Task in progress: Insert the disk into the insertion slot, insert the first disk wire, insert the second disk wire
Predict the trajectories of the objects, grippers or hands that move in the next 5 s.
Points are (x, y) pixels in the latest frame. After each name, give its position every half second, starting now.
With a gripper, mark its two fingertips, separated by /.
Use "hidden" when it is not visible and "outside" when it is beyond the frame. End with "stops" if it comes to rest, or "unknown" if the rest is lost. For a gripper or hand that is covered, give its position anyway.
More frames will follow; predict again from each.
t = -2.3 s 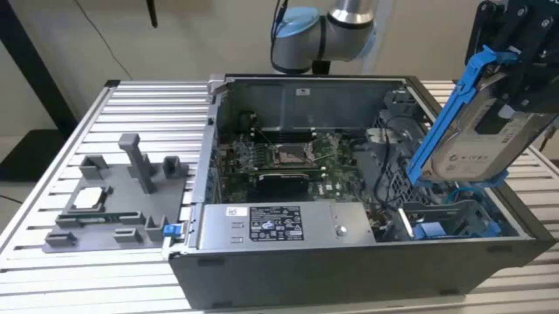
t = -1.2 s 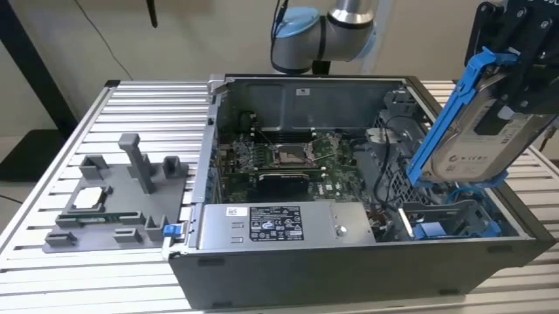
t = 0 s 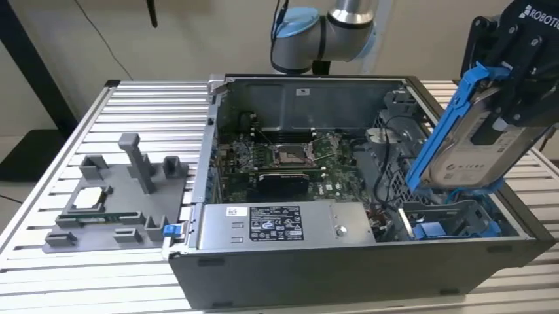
hard disk in blue caddy: (480, 136) (478, 143) (478, 150) (478, 152) (478, 154) (478, 157) (478, 159) (479, 163) (479, 170) (474, 175) (471, 179)
gripper: (473, 134)/(473, 134) (472, 140)/(472, 140) (473, 147)/(473, 147) (473, 149)/(473, 149) (472, 151)/(472, 151) (472, 151)/(472, 151) (474, 154)/(474, 154) (473, 160)/(473, 160) (475, 165)/(475, 165) (470, 169)/(470, 169) (468, 172)/(468, 172)

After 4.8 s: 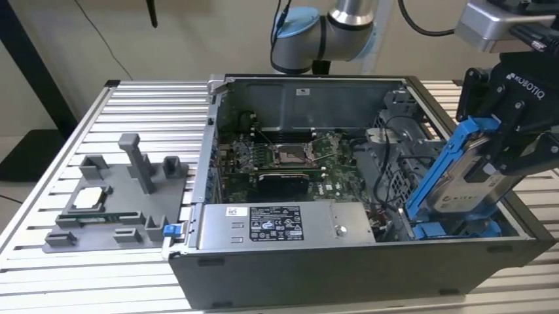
hard disk in blue caddy: (472, 178) (469, 181) (467, 184) (465, 188) (462, 192) (457, 198) (452, 205) (447, 212) (440, 222) (430, 235) (428, 237)
gripper: (468, 172)/(468, 172) (467, 174)/(467, 174) (465, 176)/(465, 176) (462, 177)/(462, 177) (457, 183)/(457, 183) (454, 187)/(454, 187) (453, 188)/(453, 188) (450, 180)/(461, 195) (442, 156)/(479, 211) (444, 152)/(483, 207) (446, 147)/(486, 202)

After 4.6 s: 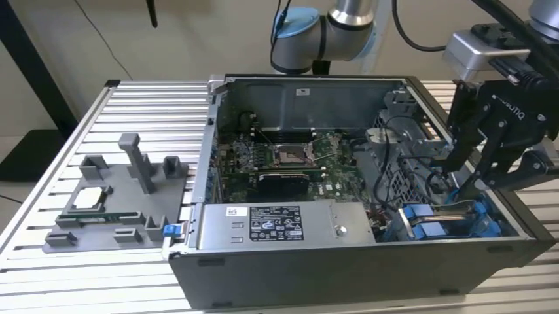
gripper: (445, 150)/(484, 205) (446, 147)/(485, 202) (441, 143)/(478, 196) (436, 137)/(471, 188) (432, 131)/(466, 180) (430, 128)/(462, 176) (429, 126)/(461, 174) (428, 126)/(460, 174) (428, 126)/(460, 174) (428, 128)/(459, 176) (431, 132)/(462, 180)

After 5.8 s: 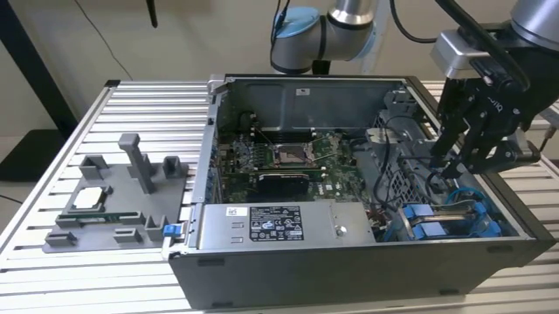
gripper: (435, 135)/(465, 186) (428, 131)/(455, 183) (428, 127)/(453, 180) (431, 127)/(457, 180) (437, 158)/(437, 158) (436, 158)/(436, 158) (436, 158)/(436, 158) (436, 158)/(436, 158) (437, 161)/(437, 161) (440, 167)/(440, 167) (441, 170)/(441, 170)

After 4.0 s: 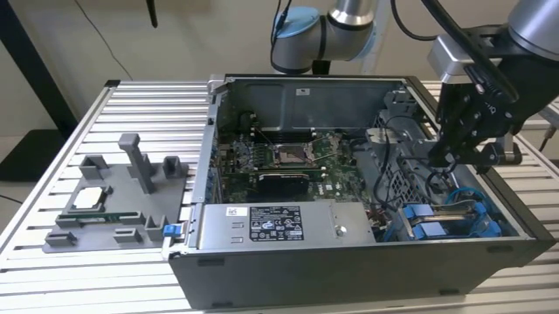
black disk wire: (418, 160) (419, 161) (420, 162) (421, 163) (421, 164) (422, 166) (425, 167) (428, 168) (430, 169) stops
gripper: (437, 161)/(437, 161) (440, 167)/(440, 167) (441, 170)/(441, 170) (441, 170)/(441, 170) (442, 171)/(442, 171) (444, 173)/(444, 173) (447, 176)/(447, 176) (451, 180)/(451, 180) (455, 185)/(455, 185) (460, 189)/(460, 189) (465, 192)/(465, 192)

